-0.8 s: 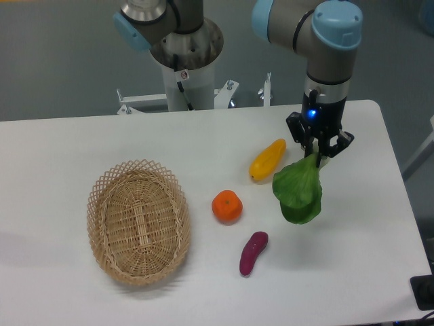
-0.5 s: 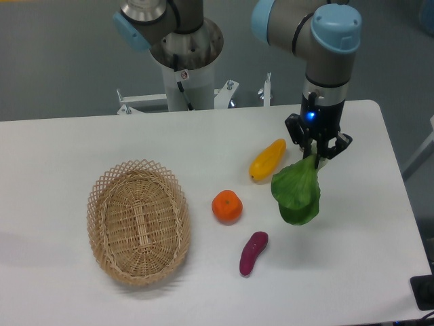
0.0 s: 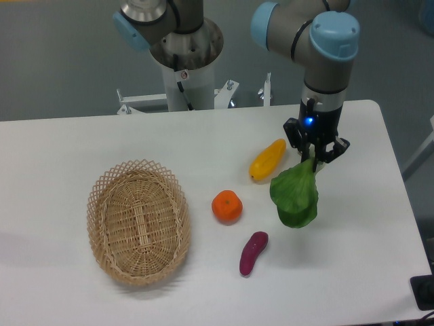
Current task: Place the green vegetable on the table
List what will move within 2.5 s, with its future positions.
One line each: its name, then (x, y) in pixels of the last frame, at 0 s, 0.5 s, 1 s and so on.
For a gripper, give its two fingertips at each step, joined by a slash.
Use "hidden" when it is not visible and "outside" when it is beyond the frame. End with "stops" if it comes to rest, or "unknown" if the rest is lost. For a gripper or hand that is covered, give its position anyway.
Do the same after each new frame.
green leafy vegetable: (297, 190) (302, 214) (300, 224) (298, 232) stops
gripper: (316, 168)/(303, 162) (321, 191)/(309, 185) (320, 210)/(308, 205) (321, 211)/(300, 200) (330, 210)/(297, 194) (350, 186)/(311, 173)

